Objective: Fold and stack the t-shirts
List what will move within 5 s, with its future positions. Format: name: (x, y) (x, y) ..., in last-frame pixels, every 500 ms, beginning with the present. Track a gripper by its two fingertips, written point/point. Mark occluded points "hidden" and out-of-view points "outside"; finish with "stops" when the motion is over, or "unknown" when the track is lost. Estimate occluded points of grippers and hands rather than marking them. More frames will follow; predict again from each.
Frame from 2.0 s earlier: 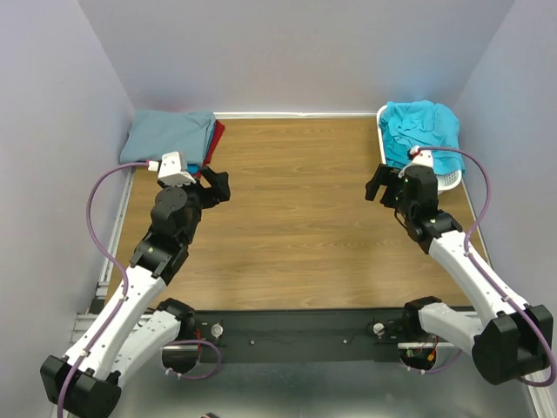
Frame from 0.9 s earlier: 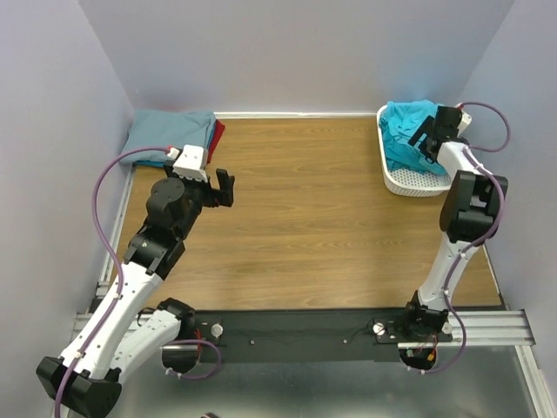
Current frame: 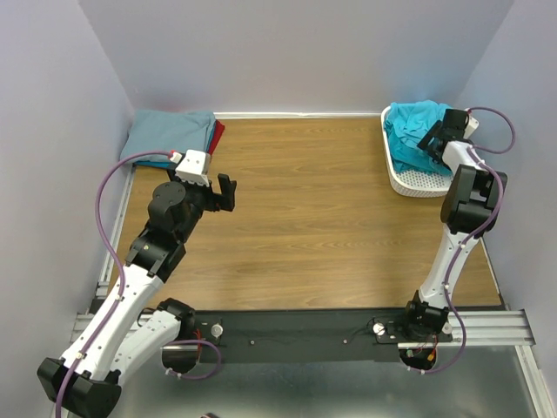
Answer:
turquoise t-shirt: (419, 137) (419, 137) (419, 137) (424, 137) (407, 132) (343, 132) (290, 155) (296, 186) (304, 198) stops
robot's left gripper: (201, 177)/(234, 182) (203, 177)/(235, 183) (203, 177)/(235, 183) (203, 178)/(235, 185) (204, 178)/(236, 185) (204, 179)/(236, 185) (202, 179)/(234, 185) (201, 180)/(233, 185) (228, 188)/(254, 195) (234, 195)/(258, 201) (236, 199)/(258, 204)
robot's right gripper: (425, 148)/(446, 163) (430, 146)/(443, 155) (436, 149)/(436, 149) (456, 116)/(456, 116) (423, 79)/(423, 79) (325, 40)/(325, 40) (307, 46)/(307, 46) (360, 151)/(386, 159) (337, 171)/(364, 177) (312, 171)/(335, 173) (305, 185)/(325, 185)

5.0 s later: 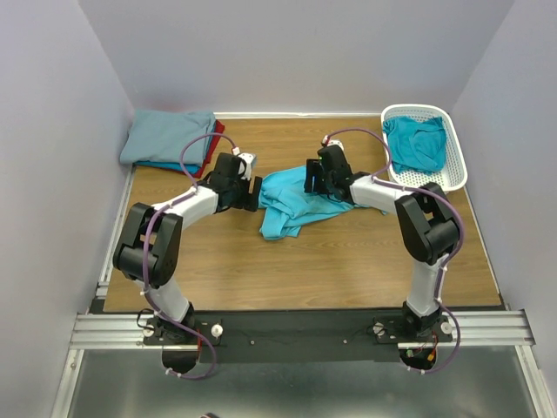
turquoise t-shirt: (304, 198) (304, 198) (302, 198) (294, 194) (280, 176) (283, 159) (300, 180) (292, 185) (292, 185) (292, 185) (284, 187)
robot's left gripper: (236, 199)/(258, 204) (240, 201)/(258, 205) (254, 204)/(256, 205) (239, 180)/(239, 180) (184, 155)/(184, 155) (188, 135)/(188, 135) (198, 177)/(209, 177) (193, 188)/(214, 189) (201, 203)/(214, 202) (208, 210)/(219, 210) (218, 209)/(218, 209)
robot's right gripper: (305, 185)/(325, 185) (307, 186)/(321, 186) (309, 187)/(316, 187) (316, 172)/(316, 172) (354, 138)/(354, 138) (371, 104)/(371, 104) (375, 153)/(396, 158) (357, 193)/(381, 200) (349, 190)/(372, 196) stops

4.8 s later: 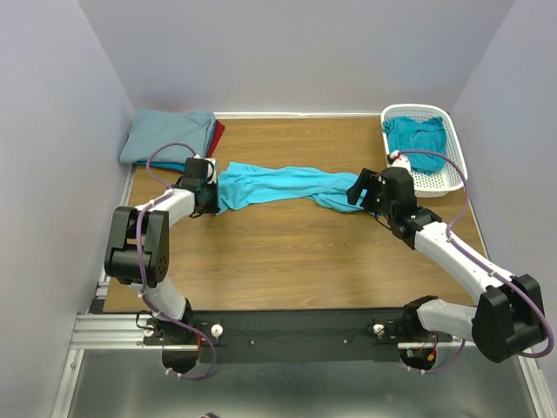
turquoise t-shirt: (292, 185) (274, 189) (263, 193) (264, 196) (264, 197) (273, 206) (275, 208) (285, 202) (300, 191) (303, 187) (287, 197)
robot's left gripper: (213, 209)/(219, 209) (198, 180)/(198, 180) (175, 171)/(175, 171) (179, 171)/(179, 171) (181, 172)/(181, 172) (181, 172)/(181, 172) (182, 172)/(182, 172) (182, 173)/(182, 173) (177, 173)/(177, 173) (162, 169)/(162, 169) (167, 173)/(167, 173)
robot's right gripper: (349, 191)/(371, 197) (348, 194)/(371, 199) (350, 202)/(373, 208) (343, 194)/(366, 199) (343, 199)/(344, 200) (348, 227)/(350, 227) (344, 213)/(367, 218) (348, 212)/(353, 213) (360, 139)/(360, 139) (385, 126)/(385, 126) (364, 197)/(387, 204)

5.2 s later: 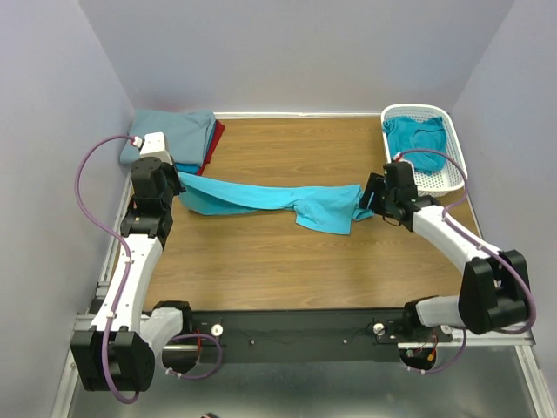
turquoise t-shirt: (279, 201) (279, 201) (279, 201) (278, 201) (277, 200) (282, 177) (285, 154) (294, 200) (301, 153) (292, 131) (305, 186)
robot's left gripper: (172, 173)/(172, 173) (175, 173)/(175, 173) (176, 173)/(176, 173) (176, 173)/(176, 173) (177, 173)/(177, 173) (164, 122)/(164, 122) (97, 115)/(97, 115) (155, 90)/(155, 90) (179, 101)/(179, 101) (115, 132)/(115, 132) (96, 144)/(96, 144)
robot's right gripper: (361, 202)/(381, 209) (346, 223)/(362, 228) (339, 230)/(355, 233) (343, 229)/(346, 230) (346, 216)/(346, 216) (362, 120)/(362, 120) (454, 57)/(454, 57) (414, 54)/(414, 54) (396, 60)/(396, 60) (470, 42)/(470, 42) (506, 17)/(506, 17)

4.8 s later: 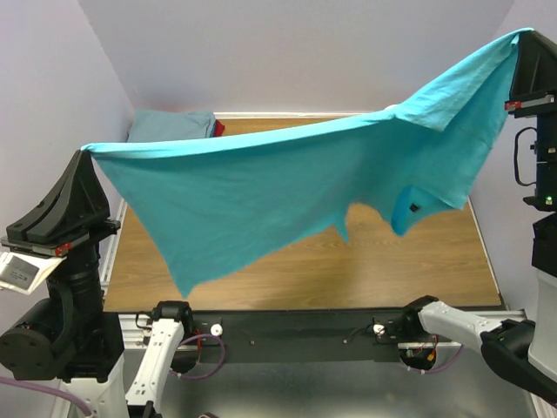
turquoise t-shirt: (305, 170) (306, 211) (302, 216) (298, 213) (298, 213) (299, 212) (305, 207) (306, 205) (305, 198) stops
robot's left gripper: (82, 151)/(82, 151) (182, 129)/(182, 129) (199, 143)/(216, 140) (210, 175)/(227, 172) (217, 191)/(234, 187) (224, 198)/(241, 195) (227, 187)/(244, 185) (229, 180)/(246, 178) (232, 168)/(248, 167) (222, 169)/(240, 168) (196, 211)/(213, 204)
robot's right gripper: (526, 25)/(526, 25) (395, 57)/(395, 57) (344, 124)/(372, 124) (339, 162)/(365, 166) (338, 183)/(363, 190) (340, 186)/(364, 195) (344, 177)/(367, 187) (343, 173)/(366, 184) (342, 168)/(363, 179) (342, 166)/(364, 176) (347, 175)/(371, 184)

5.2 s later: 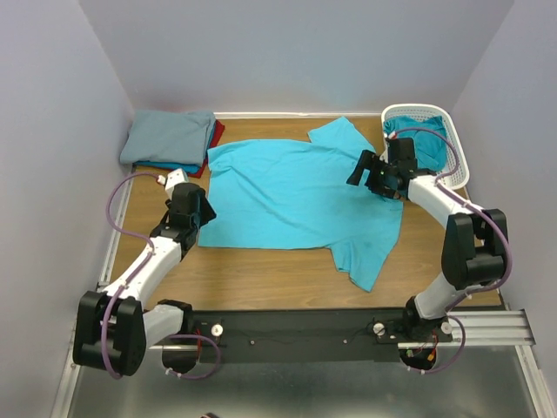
robot's left gripper: (194, 215)/(209, 207) (197, 232)/(209, 224) (192, 245)/(203, 236) (192, 246)/(202, 239) (203, 239)/(203, 239) (204, 227)/(204, 227) (201, 217)/(201, 217) (206, 215)/(206, 215) stops
robot's right gripper: (349, 181)/(372, 190) (355, 189)/(379, 199) (356, 190)/(380, 199) (355, 191)/(380, 200) (355, 193)/(380, 202) (354, 195)/(378, 203) (336, 233)/(360, 236) (330, 260)/(354, 263) (321, 262)/(345, 263) (309, 259)/(333, 259) (312, 258)/(339, 259)

